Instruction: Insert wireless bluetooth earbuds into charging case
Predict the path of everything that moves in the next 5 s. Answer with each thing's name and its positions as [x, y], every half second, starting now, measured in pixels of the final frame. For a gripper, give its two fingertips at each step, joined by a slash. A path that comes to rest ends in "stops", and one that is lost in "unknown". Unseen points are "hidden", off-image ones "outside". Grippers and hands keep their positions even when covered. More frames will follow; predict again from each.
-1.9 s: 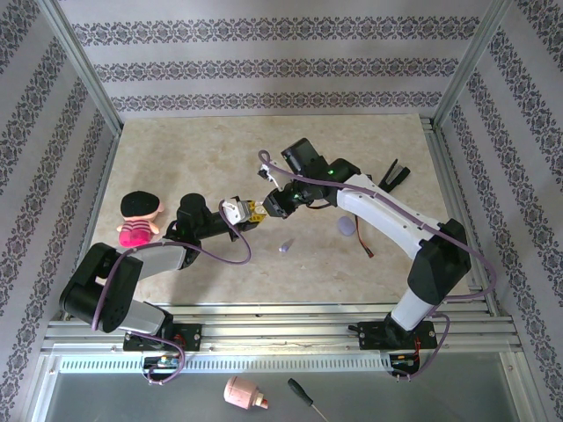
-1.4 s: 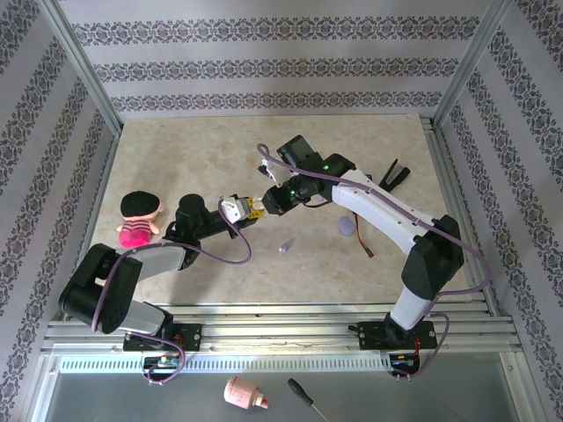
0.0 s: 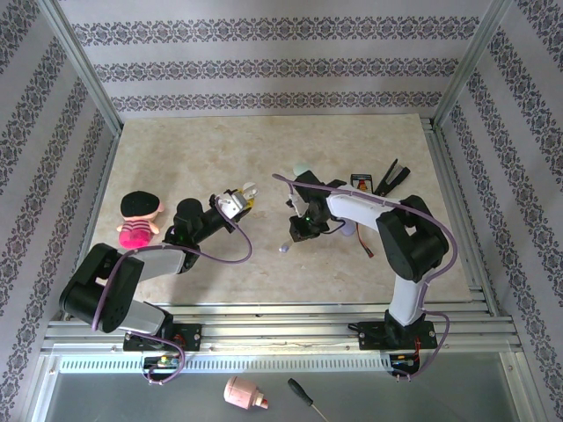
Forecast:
white round charging case: [249, 191] [249, 191] [248, 191] [248, 191] [247, 191] [247, 191] [247, 191] [246, 191] [246, 191] [244, 191] [235, 193]
robot's left gripper: [249, 193]/[253, 198] [249, 194]/[252, 199] [249, 194]/[252, 199] [248, 195]/[251, 199] [247, 194]/[250, 199] [246, 194]/[250, 198] [246, 194]/[250, 198] [246, 194]/[249, 198] [246, 194]/[249, 198] [246, 194]/[249, 199] [234, 195]/[238, 199]
robot's right gripper: [294, 237]/[297, 236] [296, 231]/[308, 229] [284, 227]/[296, 227] [277, 241]/[288, 238] [277, 241]/[289, 238] [280, 249]/[293, 247] [287, 247]/[300, 245] [294, 239]/[307, 237] [291, 235]/[304, 233] [282, 243]/[295, 240] [282, 231]/[294, 224]

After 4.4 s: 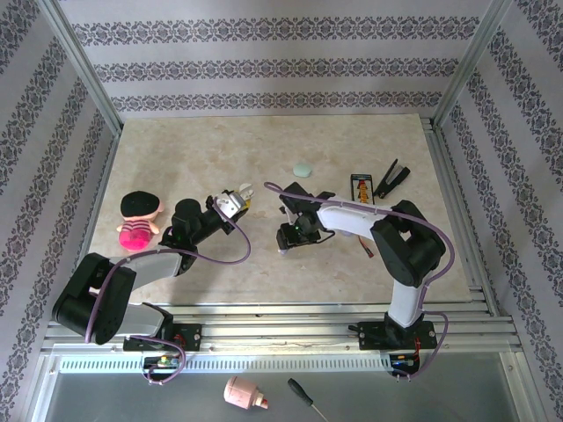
white round charging case: [246, 191] [237, 192] [232, 193] [228, 194] [223, 195] [231, 199] [245, 199] [251, 196] stops
robot's left gripper: [246, 194]/[249, 199] [236, 197]/[240, 201] [223, 196]/[227, 200] [222, 198]/[226, 201] [223, 199]/[227, 203] [230, 205]/[234, 209] [246, 202]/[249, 206] [254, 201]/[257, 204] [256, 196]/[259, 200] stops
robot's right gripper: [282, 243]/[295, 240] [282, 230]/[295, 224] [283, 242]/[291, 233] [288, 242]/[294, 236] [289, 241]/[292, 238] [294, 226]/[297, 224] [279, 195]/[284, 193] [259, 190]/[262, 187] [255, 192]/[258, 189] [252, 188]/[255, 186] [250, 189]/[253, 187]

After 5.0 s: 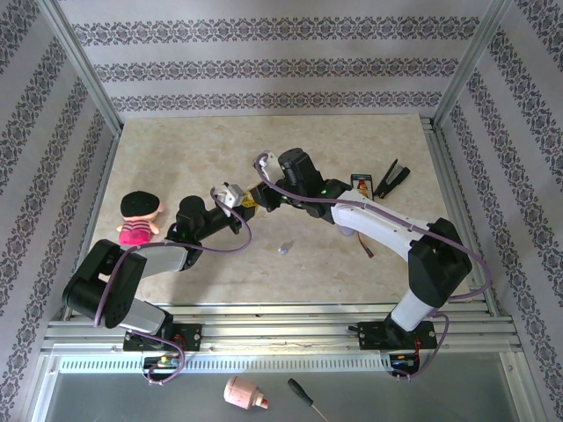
robot's right gripper: [250, 189]/[253, 187] [252, 189]/[255, 186] [251, 189]/[254, 187] [255, 193]/[257, 191] [258, 189]/[261, 187] [258, 189]/[261, 186] [257, 192]/[260, 190] [257, 197]/[263, 192] [264, 188]/[276, 179] [266, 194]/[277, 188] [260, 196]/[270, 190]

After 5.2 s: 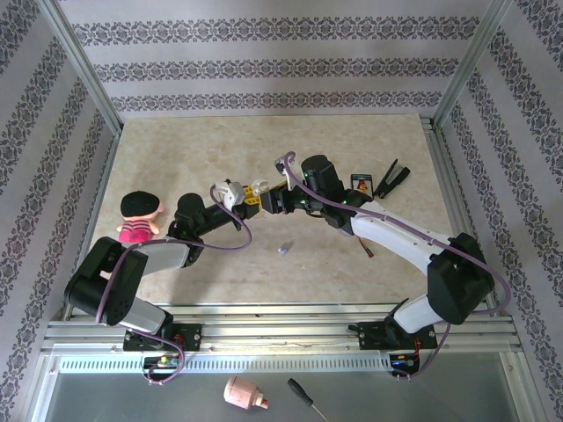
white round charging case: [259, 187] [260, 189] [261, 193] [262, 197] [263, 203] [264, 209] [263, 209] hidden [267, 184] stops
robot's left gripper: [262, 192]/[265, 196] [262, 192]/[265, 197] [262, 195]/[264, 200] [261, 197]/[263, 201] [264, 202]/[266, 207] [266, 209]/[267, 214] [266, 209]/[267, 214] [242, 188]/[262, 215] [234, 195]/[255, 220] [235, 196]/[255, 220] [250, 197]/[266, 224]
robot's right gripper: [258, 195]/[269, 189] [258, 196]/[274, 186] [261, 175]/[278, 173] [266, 192]/[284, 188] [275, 207]/[284, 188] [270, 212]/[271, 193] [267, 211]/[267, 205] [277, 181]/[280, 177] [266, 181]/[270, 181] [262, 179]/[275, 180] [307, 189]/[335, 185]

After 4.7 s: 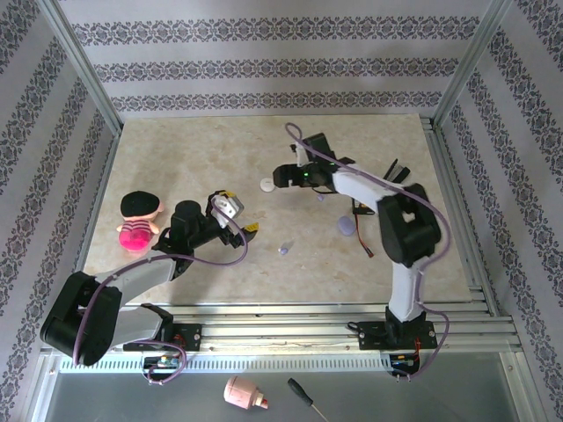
purple round charging case: [347, 226] [347, 226] [347, 226] [347, 226] hidden hidden [274, 230] [274, 230] [275, 230] [277, 227] [274, 218]
robot's left gripper: [238, 197]/[258, 222] [253, 197]/[269, 225] [255, 196]/[270, 224] [255, 194]/[270, 222] [263, 197]/[275, 227] [273, 221]/[274, 241] [275, 227]/[274, 241] [275, 231]/[275, 240] [275, 230]/[275, 238] stops
robot's right gripper: [277, 176]/[298, 174] [322, 212]/[349, 209] [330, 225]/[351, 224] [334, 226]/[346, 226] [311, 225]/[319, 221] [281, 235]/[283, 225] [276, 237]/[276, 228] [276, 239]/[277, 228] [277, 236]/[279, 220] [282, 225]/[286, 210] [284, 214]/[292, 195]

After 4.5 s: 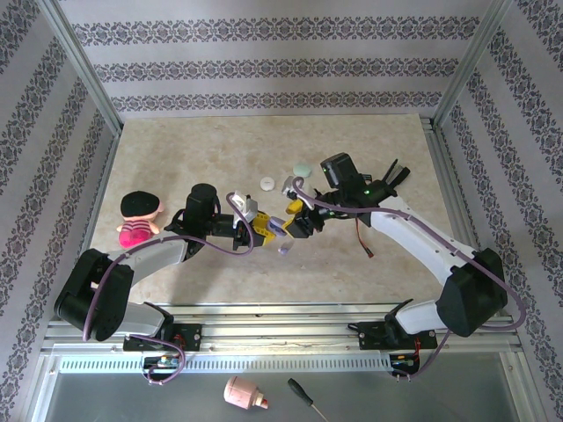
purple round charging case: [277, 227] [274, 218] [271, 209] [267, 201] [263, 196] [259, 193] stops
robot's left gripper: [275, 226]/[275, 234] [276, 225]/[276, 234] [272, 217]/[273, 226] [262, 203]/[265, 211] [259, 198]/[262, 207] [257, 198]/[260, 206] stops
robot's right gripper: [282, 225]/[286, 210] [284, 214]/[292, 195] [287, 215]/[297, 194] [310, 185]/[332, 175] [293, 199]/[304, 191] [310, 182]/[325, 181] [309, 193]/[325, 192] [302, 199]/[317, 198] [303, 194]/[319, 193] [302, 190]/[316, 190] [304, 195]/[317, 195]

